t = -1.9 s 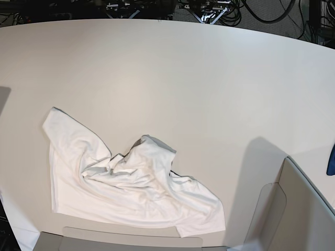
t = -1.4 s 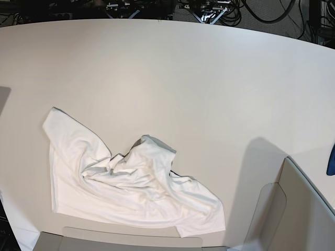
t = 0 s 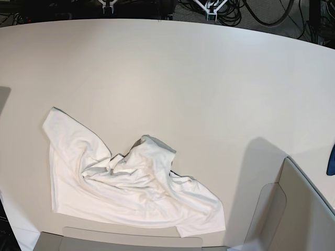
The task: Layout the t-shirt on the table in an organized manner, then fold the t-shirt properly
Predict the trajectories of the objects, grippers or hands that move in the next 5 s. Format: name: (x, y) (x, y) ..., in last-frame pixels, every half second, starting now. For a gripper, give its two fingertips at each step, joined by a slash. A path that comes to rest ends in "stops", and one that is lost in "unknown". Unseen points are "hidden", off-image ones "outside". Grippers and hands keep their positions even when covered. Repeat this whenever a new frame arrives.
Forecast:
robot's left gripper: (196, 8)/(196, 8) outside (210, 4)/(210, 4) (202, 7)/(202, 6) (197, 22)/(197, 22) (183, 40)/(182, 39) (185, 50)/(180, 48) (185, 54)/(180, 52) stops
robot's right gripper: (118, 7)/(118, 7) outside (81, 1)/(81, 1) (70, 20)/(70, 20) (70, 63)/(70, 63) (92, 113)/(81, 115) (142, 154)/(128, 159) (163, 148)/(145, 159) (165, 158)/(149, 170) (169, 154)/(154, 168) (161, 160)/(160, 160)

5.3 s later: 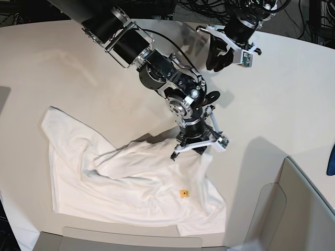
white printed t-shirt: (131, 180) (169, 143) (92, 151) (63, 147) (61, 145) (60, 144) (60, 144) (61, 145) (76, 148) (124, 147) (141, 140)
robot's left gripper: (190, 55)/(185, 53) (196, 52)/(191, 50) (186, 48)/(181, 47) (169, 46)/(164, 44) (124, 84)/(124, 84) (114, 123)/(113, 123) (135, 147)/(135, 147) (137, 152)/(137, 152) (178, 136)/(178, 136) (219, 96)/(219, 96) (230, 79)/(229, 79)
robot's right gripper: (196, 162)/(196, 162) (282, 216)/(281, 217) (18, 170)/(17, 170) (33, 119)/(31, 118) (49, 82)/(49, 82) (55, 83)/(55, 83) (48, 123)/(45, 121) (33, 116)/(30, 114) (64, 116)/(61, 115) (118, 122)/(115, 122) (103, 106)/(100, 107)

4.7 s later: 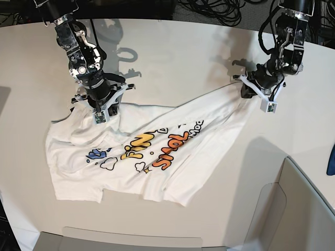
white printed t-shirt: (142, 146) (140, 136) (140, 136) (140, 136) (140, 136) (140, 136) (138, 132) (136, 129) (135, 126) stops
robot's right gripper: (116, 117)/(113, 118) (109, 104)/(106, 105) (107, 127)/(92, 127) (83, 148)/(75, 137) (96, 153)/(88, 142) (109, 151)/(109, 150) (120, 118)/(120, 118) (137, 56)/(136, 56) (129, 45)/(126, 46) (156, 52)/(149, 57) (172, 92)/(164, 97)

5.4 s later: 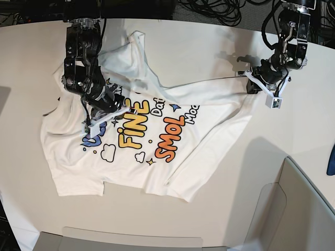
white printed t-shirt: (135, 127) (135, 122) (130, 101) (130, 102) (130, 102) (130, 103) (129, 110) (127, 116) (126, 114) (127, 112) (127, 111)
robot's left gripper: (230, 80)/(230, 80) (232, 87)/(232, 87) (232, 91)/(232, 91) (233, 91)/(233, 91) (232, 96)/(232, 96) (232, 98)/(232, 98) (239, 86)/(238, 86) (236, 78)/(236, 78) (230, 74)/(230, 74) (230, 78)/(230, 78) (227, 83)/(222, 82)
robot's right gripper: (128, 125)/(128, 125) (121, 71)/(121, 71) (97, 39)/(97, 39) (92, 31)/(92, 31) (60, 19)/(60, 19) (60, 59)/(60, 59) (89, 76)/(89, 76) (61, 100)/(61, 100) (49, 95)/(49, 95) (69, 95)/(69, 95) (70, 72)/(70, 72)

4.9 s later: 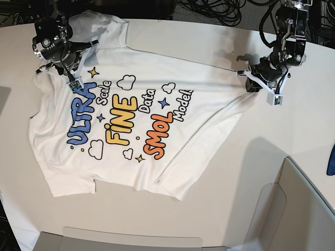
white printed t-shirt: (127, 111) (127, 111) (127, 111) (130, 112) (139, 113) (143, 113) (143, 113) (143, 111) (143, 111) (143, 111) (145, 108)
robot's left gripper: (230, 80)/(227, 80) (208, 114)/(205, 113) (174, 146)/(174, 146) (170, 147)/(170, 147) (207, 161)/(206, 161) (255, 201)/(255, 201) (206, 173)/(205, 173) (187, 172)/(187, 172) (233, 185)/(232, 185) (195, 178)/(194, 178) (187, 169)/(187, 169)
robot's right gripper: (72, 74)/(72, 74) (62, 67)/(62, 67) (63, 64)/(63, 64) (63, 61)/(63, 61) (65, 58)/(65, 58) (65, 56)/(65, 56) (65, 55)/(65, 56) (65, 53)/(65, 53) (65, 50)/(65, 50) (65, 49)/(65, 49) (65, 46)/(65, 46)

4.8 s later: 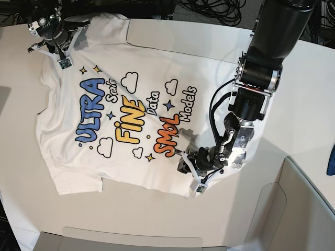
white printed t-shirt: (143, 110) (148, 106) (150, 107) (149, 107) (149, 107) (149, 107) (149, 107) (147, 107) (144, 109) (139, 110) (135, 112)
robot's left gripper: (178, 171)/(178, 171) (248, 187)/(247, 187) (278, 194)/(278, 194) (237, 174)/(237, 174) (225, 152)/(224, 152) (221, 128)/(221, 128) (235, 121)/(235, 121) (230, 80)/(230, 80) (231, 76)/(230, 76) (229, 72)/(229, 72) (233, 90)/(228, 89)
robot's right gripper: (65, 48)/(65, 48) (65, 45)/(65, 45) (65, 45)/(64, 45) (66, 46)/(61, 48) (76, 51)/(70, 53) (50, 95)/(44, 95) (44, 128)/(44, 128) (54, 123)/(54, 123) (42, 133)/(42, 133) (41, 144)/(41, 144) (34, 150)/(34, 150)

